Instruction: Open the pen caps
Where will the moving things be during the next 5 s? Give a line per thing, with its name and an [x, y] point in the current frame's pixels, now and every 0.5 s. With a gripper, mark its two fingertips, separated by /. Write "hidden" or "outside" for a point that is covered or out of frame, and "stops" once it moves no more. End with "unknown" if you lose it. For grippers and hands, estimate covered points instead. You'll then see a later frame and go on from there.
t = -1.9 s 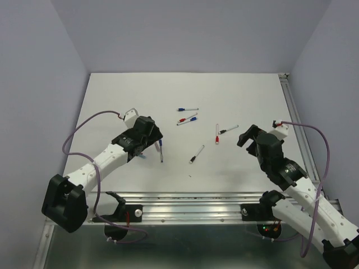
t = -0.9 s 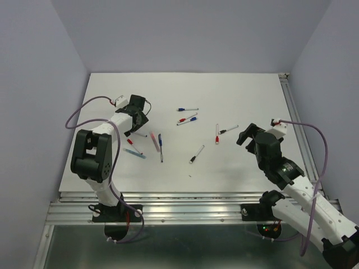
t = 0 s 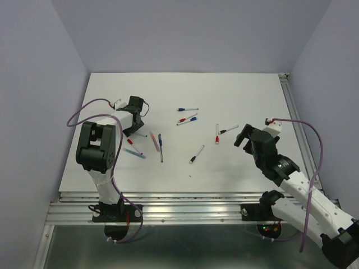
white marker body with blue tip: [141, 134] [140, 134] [140, 134] [140, 134] [164, 139] [178, 144] [178, 145] [173, 156] [171, 179] [205, 84] [199, 81]
dark blue marker cap: hidden [132, 129] [133, 129] [134, 128] [160, 131] [176, 133] [175, 134] hidden hidden hidden hidden
robot's left gripper: [128, 133]/[136, 128] [128, 129]/[132, 125] [131, 127]/[135, 124] [135, 126]/[135, 126] [162, 116]/[162, 116] [178, 130]/[178, 129] [174, 131]/[175, 130] [170, 125]/[170, 124] [139, 98]/[139, 97] [102, 73]/[103, 73] [103, 80]/[104, 79]
robot's right gripper: [239, 135]/[257, 142] [238, 138]/[257, 145] [240, 139]/[259, 146] [241, 140]/[259, 147] [201, 147]/[214, 145] [175, 148]/[186, 144] [174, 146]/[174, 146] [168, 162]/[169, 162] [168, 182]/[169, 182] [200, 87]/[201, 88] [197, 84]/[197, 84]

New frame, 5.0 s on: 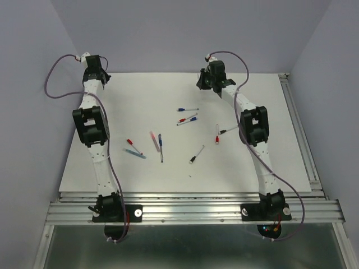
pink highlighter body: [155, 142] [155, 142] [155, 142] [155, 142] [155, 142] [155, 142] [155, 142] [155, 142] [154, 143] [160, 137] [179, 143]
pink highlighter cap: [151, 134] [151, 134] [151, 134] [151, 134] [151, 134] [151, 134] [151, 134] [151, 134] [151, 134] [158, 129] [179, 134]
robot's left gripper: [103, 80]/[104, 79] [109, 93]/[111, 92] [105, 97]/[115, 89] [92, 77]/[108, 67] [127, 134]/[143, 125] [139, 137]/[152, 129] [148, 136]/[155, 132] [151, 135]/[152, 134] [150, 135]/[150, 134] [159, 126]/[160, 126] [186, 131]/[187, 131]
robot's right gripper: [197, 84]/[197, 84] [198, 89]/[199, 89] [195, 89]/[202, 88] [196, 85]/[212, 81] [202, 129]/[219, 129] [208, 140]/[224, 142] [208, 139]/[224, 143] [209, 139]/[225, 143] [209, 140]/[225, 144] [192, 147]/[201, 146] [183, 154]/[190, 154]

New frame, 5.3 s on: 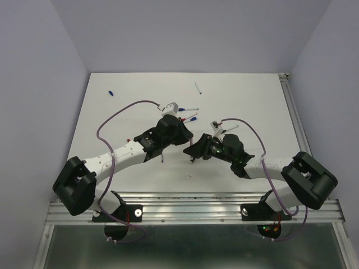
pink highlighter body: [191, 146] [190, 148] [187, 155] [195, 149] [211, 99] [210, 82] [208, 82] [205, 85] stops
pink highlighter cap: [191, 137] [191, 137] hidden hidden hidden hidden hidden [111, 98] [112, 97] [112, 97] hidden
robot's left gripper: [191, 134]/[192, 134] [190, 132]/[191, 132] [176, 99]/[177, 99] [130, 96]/[131, 95] [108, 102]/[108, 102] [105, 94]/[105, 93] [107, 99]/[108, 98] [106, 100]/[111, 95] [102, 93]/[112, 83] [113, 103]/[126, 92] [140, 129]/[156, 122]
robot's right gripper: [182, 151]/[187, 152] [183, 150]/[184, 150] [174, 187]/[174, 187] [188, 154]/[189, 153] [206, 100]/[208, 100] [209, 84]/[210, 84] [205, 87]/[206, 87] [203, 87]/[204, 87] [201, 87]/[207, 87] [204, 75]/[220, 75] [201, 130]/[219, 130]

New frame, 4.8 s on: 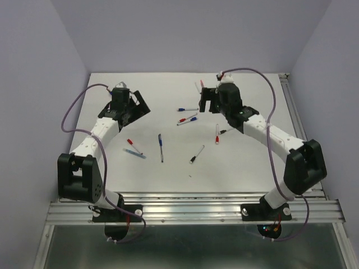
blue ballpoint pen body: [161, 149] [161, 149] [161, 149] [160, 148] [162, 149] [163, 149] [165, 147] [166, 145] [160, 186] [178, 159] [214, 103]
clear and blue ballpoint cap: [160, 138] [160, 138] hidden [159, 137] [160, 137] [159, 136] [159, 134] [159, 133] hidden hidden [116, 109]
robot's left gripper: [133, 118]/[148, 109] [147, 137]/[162, 131] [156, 139]/[164, 138] [160, 137]/[160, 137] [159, 132]/[159, 132] [159, 134]/[159, 134] [159, 133]/[159, 133] [157, 131]/[157, 131] [151, 120]/[151, 120] [129, 113]/[129, 113] [114, 107]/[114, 107]
robot's right gripper: [201, 102]/[219, 101] [203, 138]/[220, 140] [205, 138]/[221, 141] [205, 138]/[221, 141] [188, 150]/[199, 148] [162, 145]/[174, 139] [158, 151]/[169, 145] [160, 148]/[160, 148] [155, 188]/[155, 187] [173, 160]/[173, 160] [209, 104]/[209, 105]

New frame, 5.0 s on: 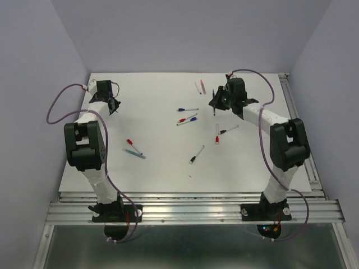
blue ballpoint pen body: [214, 103] [213, 89] [209, 86] [206, 87] stops
clear and blue ballpoint cap: [116, 109] [111, 105] [110, 104] [109, 105] hidden [109, 105] stops
robot's left gripper: [114, 107]/[114, 107] [109, 104]/[109, 104] [107, 105]/[110, 103] [106, 107]/[115, 98] [119, 114]/[133, 102] [120, 150]/[132, 137] [120, 153]/[129, 143] [120, 154]/[128, 146] [122, 151]/[129, 145] [124, 151]/[130, 145] [125, 152]/[129, 148]
robot's right gripper: [209, 104]/[209, 105] [209, 91]/[210, 91] [207, 86]/[208, 86] [206, 85]/[212, 85] [214, 79]/[230, 83] [201, 138]/[217, 141] [203, 138]/[218, 142] stops

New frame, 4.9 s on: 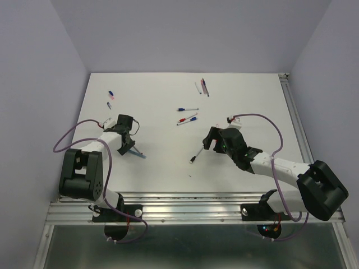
light blue highlighter body: [136, 154] [134, 157] [142, 157] [156, 155] [169, 154] [173, 155] [176, 163] [184, 165] [211, 114] [217, 96] [215, 89]
light blue highlighter cap: hidden [127, 151] [136, 149] [152, 146] [167, 145] [171, 146] hidden hidden hidden [119, 98] [116, 99]
robot's left gripper: [125, 151]/[129, 148] [126, 151]/[128, 150] [128, 154]/[130, 152] [144, 137]/[146, 136] [164, 142]/[166, 141] [169, 142]/[170, 141] [167, 122]/[169, 121] [145, 106]/[146, 105] [119, 101]/[121, 100] [114, 97]/[116, 96] [110, 101]/[111, 100]
robot's right gripper: [203, 140]/[220, 142] [204, 140]/[220, 142] [202, 140]/[218, 141] [184, 153]/[190, 148] [167, 162]/[172, 157] [168, 158]/[168, 158] [167, 174]/[168, 174] [175, 175]/[176, 175] [208, 116]/[209, 117] [214, 99]/[216, 99] [213, 88]/[214, 88]

